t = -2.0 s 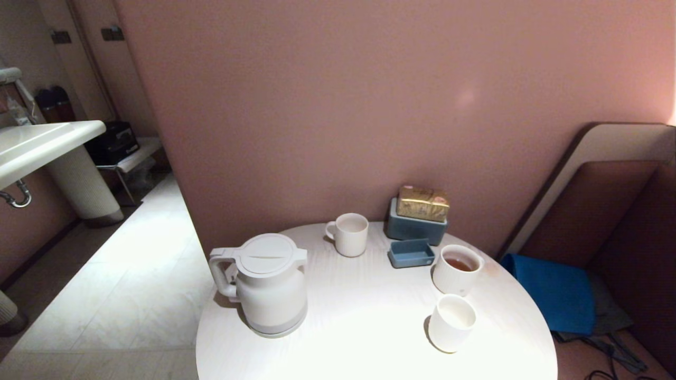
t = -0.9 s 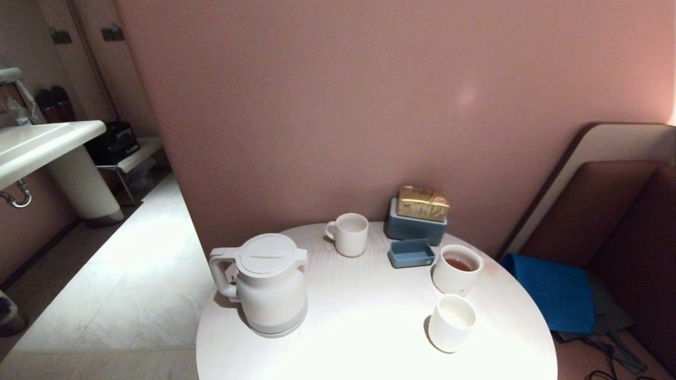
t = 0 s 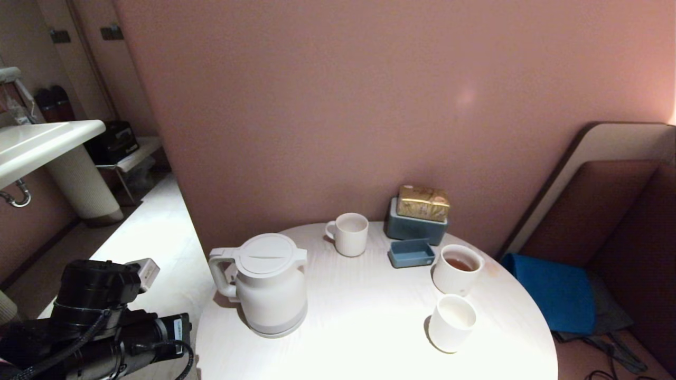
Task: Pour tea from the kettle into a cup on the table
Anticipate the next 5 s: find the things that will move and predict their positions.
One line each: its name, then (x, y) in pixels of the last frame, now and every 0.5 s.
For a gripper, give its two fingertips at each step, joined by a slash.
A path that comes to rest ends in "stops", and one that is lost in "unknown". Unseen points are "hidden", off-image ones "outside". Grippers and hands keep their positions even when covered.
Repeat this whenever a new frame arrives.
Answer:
robot's left gripper: (190, 318)/(192, 317) (183, 312)/(215, 307) (176, 295)/(219, 289) (176, 289)/(222, 284) (182, 276)/(228, 270) (192, 265)/(236, 261) (194, 265)/(238, 262) (198, 259)/(240, 255) (199, 261)/(241, 257) (200, 258)/(242, 255) (205, 258)/(246, 255)

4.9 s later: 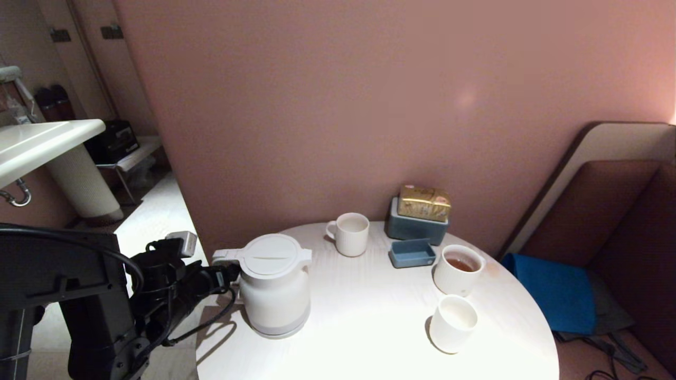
white kettle: (272, 286) (274, 287) (275, 288) (273, 288) (269, 288) (268, 286) (274, 262) (295, 245) (348, 245) (375, 260) (380, 270)
robot's left gripper: (204, 258)/(246, 256) (206, 262)/(247, 259) (205, 263)/(247, 261) (207, 264)/(240, 262) (218, 262)/(226, 261) (221, 252)/(229, 252) (225, 231)/(233, 230) (247, 204)/(256, 205) (300, 191)/(310, 193) (330, 200)/(340, 203) (340, 210)/(349, 214)

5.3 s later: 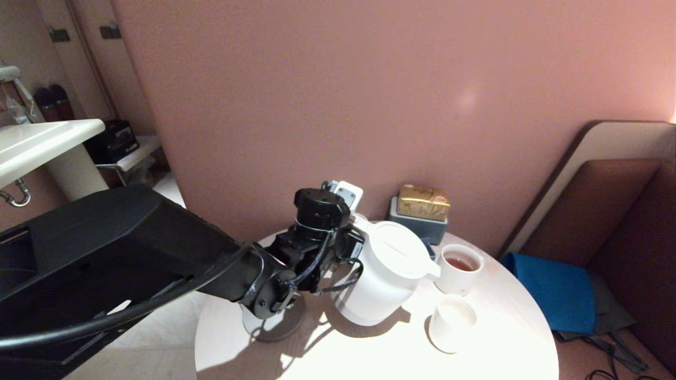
white kettle: (379, 272) (384, 266) (392, 265) (398, 266) (398, 269) (402, 272) (405, 270) (408, 268) (408, 266) (416, 264) (416, 266)
robot's left gripper: (343, 213)/(351, 217) (348, 211)/(356, 215) (355, 206)/(363, 210) (367, 207)/(375, 212) (373, 209)/(381, 215) (378, 210)/(385, 216) (381, 203)/(388, 210) (388, 203)/(395, 210) (392, 200)/(398, 207) (402, 195)/(408, 202) (404, 197)/(410, 205)

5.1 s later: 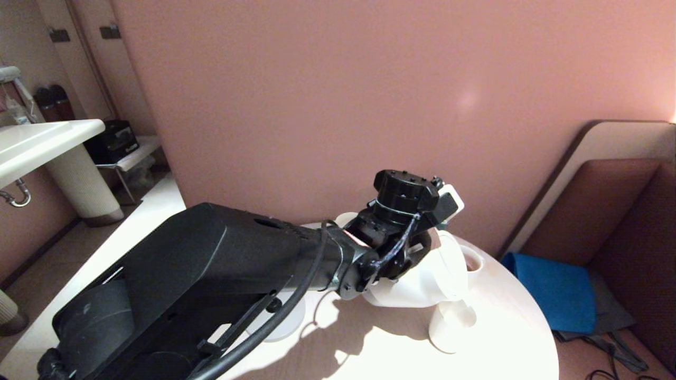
robot's left gripper: (404, 197)/(410, 206) (403, 198)/(408, 206) (405, 195)/(409, 204) (405, 195)/(408, 204) (408, 186)/(412, 195) (413, 184)/(417, 192) (417, 186)/(420, 195) (419, 188)/(422, 196) stops

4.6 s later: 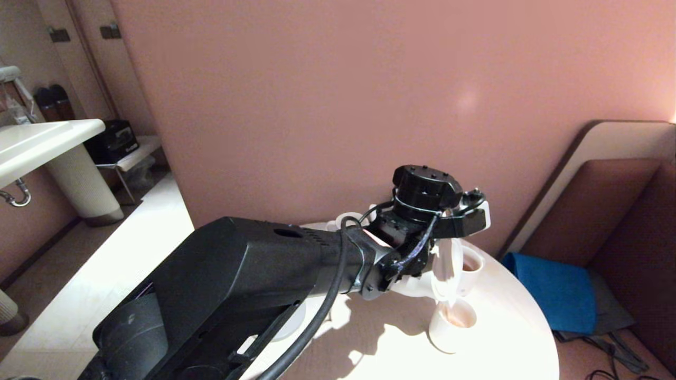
white kettle: (416, 264) (416, 264) (416, 263) (417, 262) (410, 261) (397, 262) (383, 263) (353, 253) (320, 242) (288, 233) (266, 248)
robot's left gripper: (423, 188)/(425, 197) (423, 188)/(425, 197) (424, 187)/(425, 196) (424, 187)/(426, 196) (424, 183)/(427, 192) (410, 186)/(415, 194) (366, 196)/(372, 202) (331, 193)/(339, 197) (285, 192)/(294, 192) (235, 202)/(244, 202) (211, 217)/(221, 216)

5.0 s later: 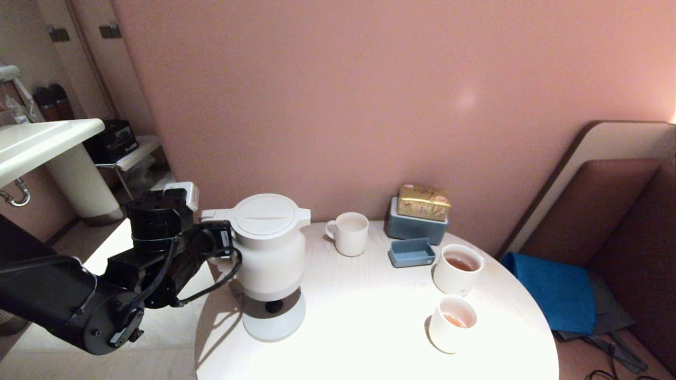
white kettle: (266, 248) (265, 265) (266, 278) (268, 288) stops
robot's left gripper: (211, 217)/(221, 216) (209, 229)/(219, 228) (212, 248)/(221, 247) (215, 259)/(224, 259) (218, 264)/(226, 264) (219, 264)/(228, 264) (210, 265)/(235, 264) (198, 272)/(237, 271) (194, 273)/(239, 274) (191, 284)/(239, 286) (168, 300)/(221, 299)

